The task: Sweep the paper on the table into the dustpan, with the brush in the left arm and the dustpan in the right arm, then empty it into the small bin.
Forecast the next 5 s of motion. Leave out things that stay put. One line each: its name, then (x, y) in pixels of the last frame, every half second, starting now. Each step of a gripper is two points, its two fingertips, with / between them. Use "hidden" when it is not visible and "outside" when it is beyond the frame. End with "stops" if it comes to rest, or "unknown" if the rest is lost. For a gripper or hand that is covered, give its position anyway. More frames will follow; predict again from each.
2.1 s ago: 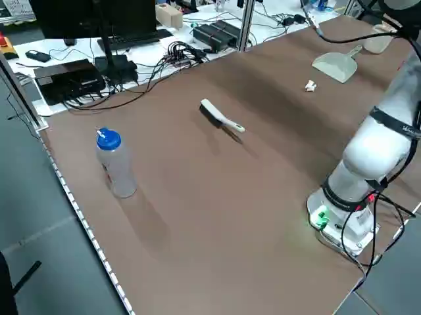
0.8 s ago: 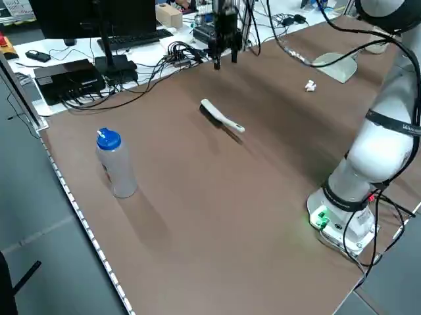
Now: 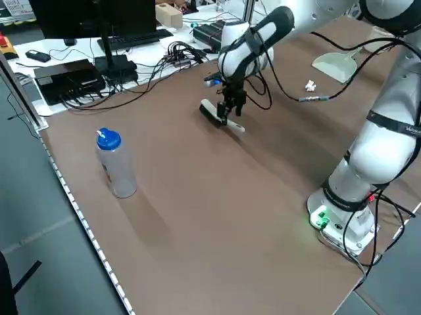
white hand brush with black bristles: (220, 116) (218, 116) (216, 117) (214, 117) (219, 110) (248, 101) (278, 92) (298, 88) (304, 90) (311, 91) (317, 92)
pale green dustpan: (336, 66) (336, 66) (336, 66) (336, 66) (336, 66) (336, 66) (336, 66) (334, 66) (330, 68) (326, 70) (322, 72)
left gripper: (223, 124)/(239, 116) (225, 126)/(237, 119) (227, 128)/(234, 122) (228, 130)/(232, 125) (232, 121)/(236, 117) (261, 112)/(265, 107) (291, 102)/(294, 97) (311, 96)/(315, 92) (319, 98)/(322, 93) (326, 99)/(329, 95) (333, 100)/(336, 95)
right gripper: outside outside outside (349, 43)/(364, 49) (348, 49)/(362, 55) (350, 50)/(360, 55) (351, 51)/(358, 54) (350, 52)/(355, 54) (346, 53)/(351, 55) (342, 54)/(347, 56) (339, 56)/(344, 58)

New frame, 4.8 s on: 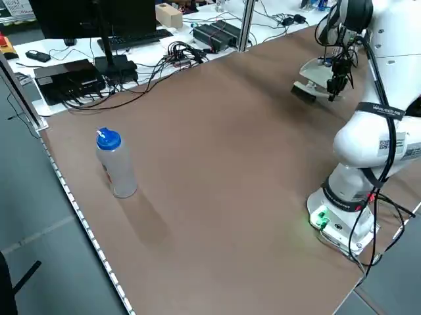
white hand brush with black bristles: (314, 93) (320, 91) (326, 90) (327, 86) (327, 82) (314, 81) (294, 81) (273, 82) (258, 90) (246, 101) (238, 111)
pale green dustpan: (323, 71) (322, 73) (320, 74) (319, 75) (318, 76) (318, 76) (318, 75) (318, 74) (321, 63) (325, 46) (328, 33)
crumpled white paper: (310, 86) hidden hidden hidden hidden hidden hidden (316, 77) (318, 67) (321, 50) (324, 37)
left gripper: (331, 100)/(334, 96) (337, 99)/(340, 94) (344, 97)/(347, 93) (344, 94)/(347, 89) (345, 91)/(347, 86) (332, 89)/(335, 85) (311, 89)/(313, 84) (289, 89)/(292, 84) (273, 97)/(276, 93) (260, 111)/(264, 107) (249, 123)/(254, 118)
right gripper: (339, 55)/(344, 57) (338, 56)/(343, 58) (337, 58)/(341, 60) (336, 58)/(340, 60) (335, 58)/(339, 60) (334, 58)/(338, 60) (333, 57)/(337, 59) (332, 56)/(336, 58) (335, 48)/(340, 50) (342, 35)/(346, 37) (347, 24)/(351, 27)

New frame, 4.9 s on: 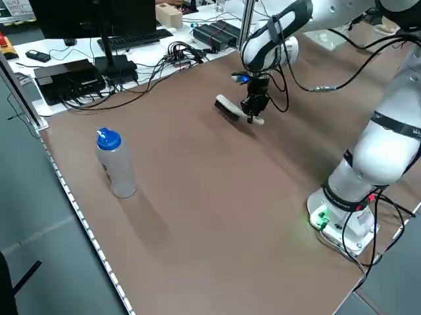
left gripper: (250, 123)/(254, 118) (247, 122)/(256, 117) (244, 121)/(257, 116) (237, 99)/(253, 94) outside outside outside outside outside outside outside

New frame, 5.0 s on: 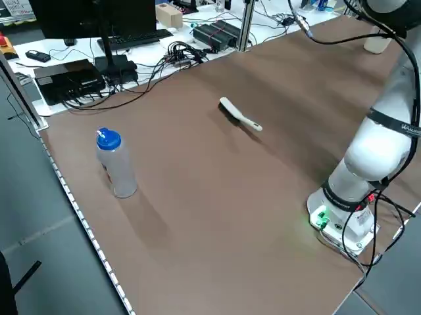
pale green dustpan: hidden hidden hidden hidden hidden hidden hidden (340, 1) (338, 10) (337, 23) (338, 40)
right gripper: outside outside outside outside outside outside outside outside outside (358, 19)/(362, 22) (357, 31)/(361, 33)

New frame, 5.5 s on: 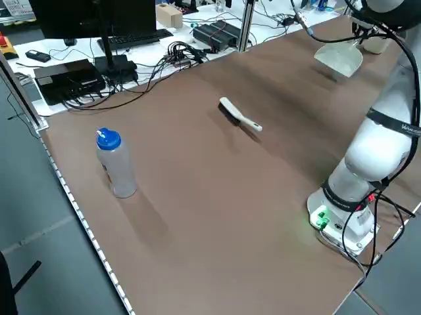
pale green dustpan: (339, 58) (339, 62) (338, 65) stops
right gripper: (355, 42)/(360, 44) (354, 45)/(359, 47) (353, 49)/(358, 51) (352, 50)/(357, 53) (351, 51)/(357, 54) (349, 42)/(361, 46) outside outside outside outside outside

